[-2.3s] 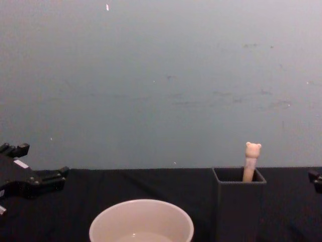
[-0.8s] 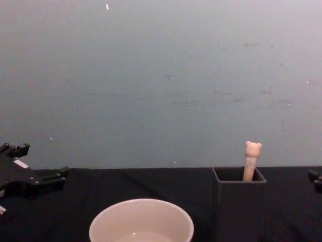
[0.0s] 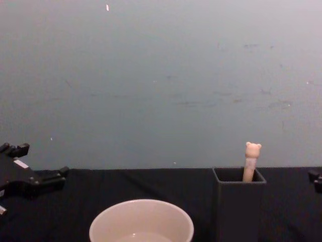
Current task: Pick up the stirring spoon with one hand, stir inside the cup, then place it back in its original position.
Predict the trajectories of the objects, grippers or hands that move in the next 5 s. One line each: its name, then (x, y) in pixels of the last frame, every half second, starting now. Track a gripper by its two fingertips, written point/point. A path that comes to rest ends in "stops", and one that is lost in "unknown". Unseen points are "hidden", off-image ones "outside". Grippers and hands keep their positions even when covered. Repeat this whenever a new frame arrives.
spoon with bear-shaped handle: (245, 196) (245, 196) (245, 196) (245, 196) (245, 196) (245, 196) (245, 196) (245, 196) (244, 195) (245, 188) (246, 173)
robot's right gripper: (315, 175)/outside (309, 172)/outside (288, 155)/(321, 142) (263, 163)/(287, 152) (247, 159)/(269, 148) (232, 157)/(253, 146) (228, 162)/(249, 149) (229, 160)/(247, 149) (236, 156)/(243, 152) (238, 156)/(243, 153) (239, 131)/(245, 128)

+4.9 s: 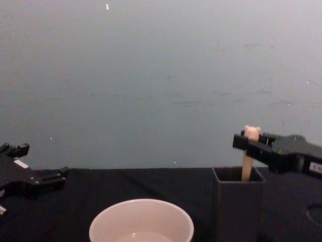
spoon with bear-shaped handle: (245, 181) (249, 139) (238, 115) (206, 117) (173, 118) (160, 148) (147, 178) (144, 198) (156, 204) (152, 211) (136, 209)
robot's right gripper: (238, 139)/(244, 136) (244, 96)/(250, 94) (244, 55)/(251, 53) (206, 56)/(213, 54) (164, 73)/(171, 71) (135, 112)/(142, 108) (125, 149)/(132, 144) (128, 157)/(135, 151) (148, 159)/(154, 153) (137, 173)/(144, 166) (114, 166)/(121, 160)

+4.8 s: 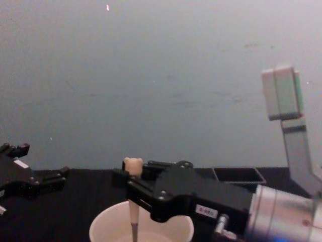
spoon with bear-shaped handle: (134, 217) (139, 198) (157, 198) (158, 210) (147, 214) (147, 200) (159, 201) (162, 204) (144, 204) (140, 204) (157, 205)
robot's right gripper: (117, 175)/(125, 168) (124, 157)/(131, 152) (144, 155)/(150, 150) (148, 167)/(155, 161) (122, 173)/(130, 167) (129, 159)/(136, 154) (146, 154)/(153, 149) (151, 167)/(157, 162) (121, 173)/(128, 167) (126, 159)/(134, 154) (144, 155)/(151, 150)

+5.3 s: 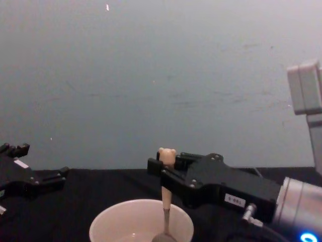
spoon with bear-shaped handle: (167, 205) (148, 220) (141, 202) (146, 193) (159, 165) (187, 115) (238, 102) (247, 118) (242, 136) (240, 158) (235, 176)
robot's right gripper: (153, 165)/(160, 159) (133, 177)/(140, 171) (117, 163)/(125, 157) (135, 153)/(142, 148) (143, 131)/(150, 126) (174, 70)/(181, 66) (225, 55)/(232, 52) (232, 72)/(239, 68) (227, 87)/(234, 83) (229, 116)/(237, 114) (226, 139)/(234, 137)

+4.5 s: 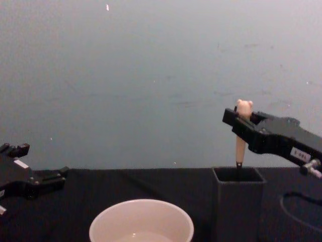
spoon with bear-shaped handle: (240, 158) (235, 176) (232, 188) (235, 191) (237, 194) (241, 195) stops
robot's right gripper: (229, 116)/(237, 114) (226, 139)/(234, 137) (224, 148)/(231, 146) (219, 148)/(233, 144) (211, 150)/(240, 142) (221, 91)/(255, 84) (280, 91)/(321, 88) (269, 157)/(308, 152) (270, 154)/(309, 150) stops

